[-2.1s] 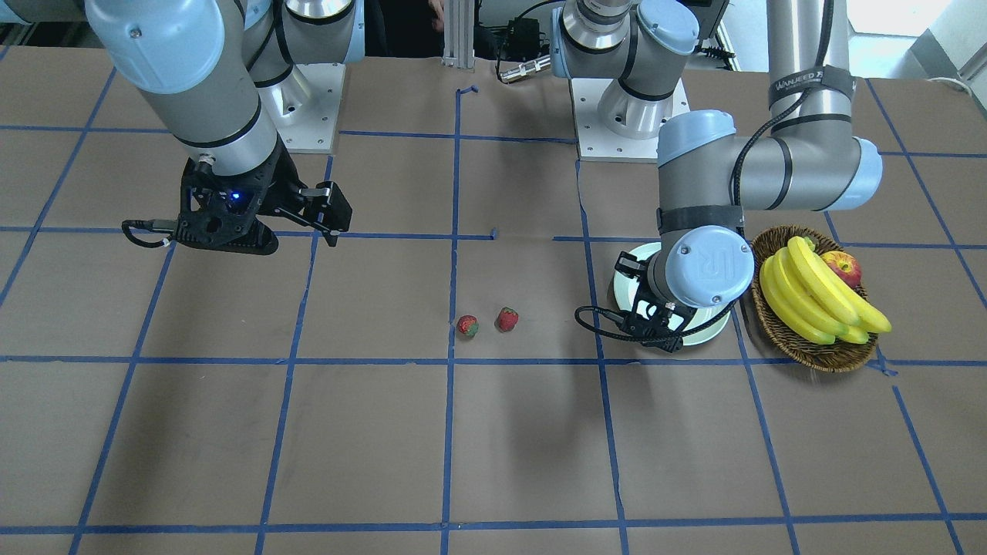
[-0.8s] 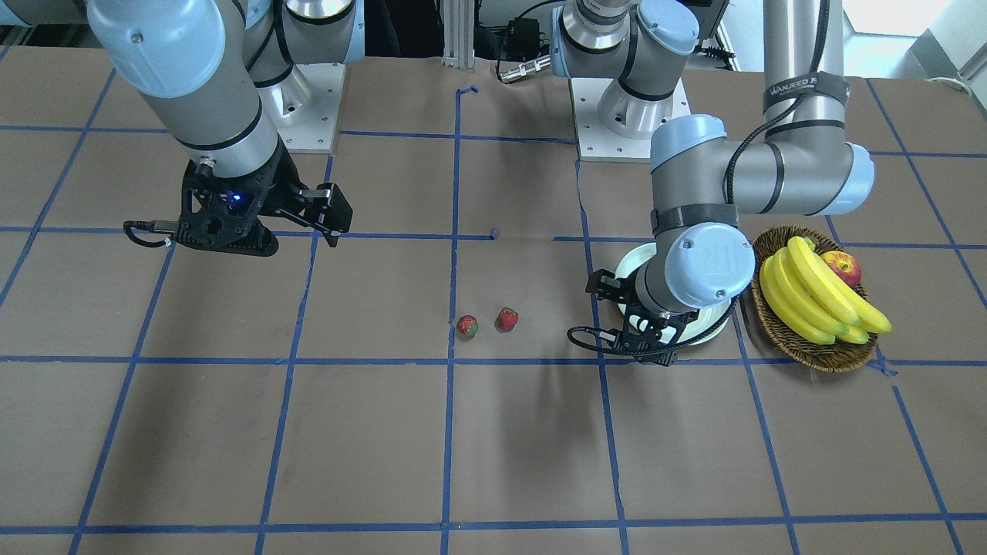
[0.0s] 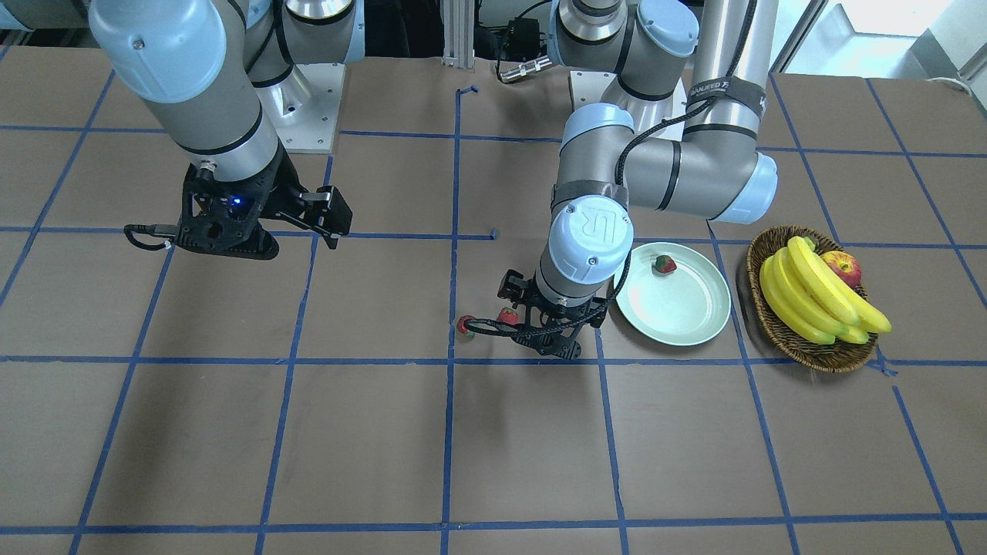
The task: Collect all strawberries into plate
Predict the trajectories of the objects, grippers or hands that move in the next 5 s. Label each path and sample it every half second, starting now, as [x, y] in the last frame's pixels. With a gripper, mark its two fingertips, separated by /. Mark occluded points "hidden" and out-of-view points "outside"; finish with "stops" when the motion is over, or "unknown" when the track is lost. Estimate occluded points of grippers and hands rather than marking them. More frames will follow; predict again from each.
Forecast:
robot's left gripper: [572, 320]/[518, 303] [556, 329]/[506, 308] [538, 326]/[493, 306] [531, 319]/[492, 301] [518, 314]/[502, 307] [524, 318]/[509, 310] [597, 310]/[581, 304] [675, 289]/[659, 282] [691, 284]/[668, 274] [694, 289]/[643, 268] [630, 310]/[576, 297]

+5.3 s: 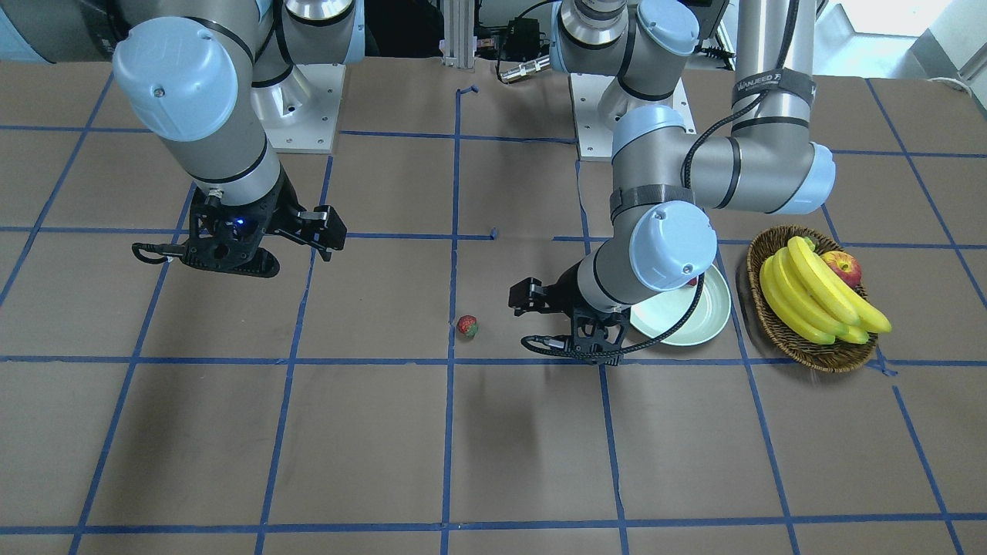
red strawberry with green top: [467, 325] [467, 325] [467, 325] [470, 326] [481, 327] [523, 325] [598, 319] hidden [640, 308] stops
robot's left gripper: [574, 320]/[521, 309] [520, 320]/[469, 313] [497, 319]/[449, 317] [484, 320]/[450, 319] [477, 322]/[459, 321] [528, 327]/[509, 325] [627, 309]/[608, 304] [667, 296]/[650, 289] [688, 303]/[641, 286] [684, 300]/[625, 284] [680, 274]/[614, 267]
robot's right gripper: [327, 255]/[259, 247] [319, 254]/[251, 245] [316, 253]/[249, 243] [317, 254]/[250, 244] [317, 254]/[250, 245] [317, 255]/[249, 246] [317, 256]/[249, 247] [316, 256]/[249, 247] [313, 257]/[245, 247] [309, 252]/[241, 242] [285, 246]/[211, 233]

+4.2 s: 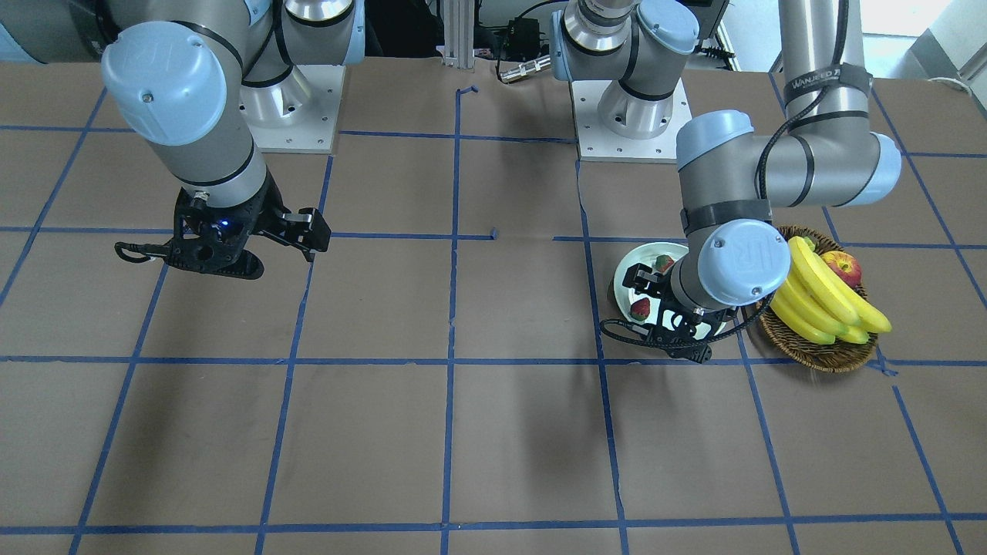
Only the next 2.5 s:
robot's left gripper: [693, 307]/[639, 288] [677, 288]/[614, 276] [693, 256]/[623, 255] [689, 237]/[619, 237] [654, 239]/[586, 234] [659, 237]/[590, 232]
robot's right gripper: [310, 255]/[242, 246] [299, 250]/[229, 239] [281, 237]/[205, 224] [289, 225]/[212, 212] [319, 215]/[243, 206] [318, 210]/[242, 202]

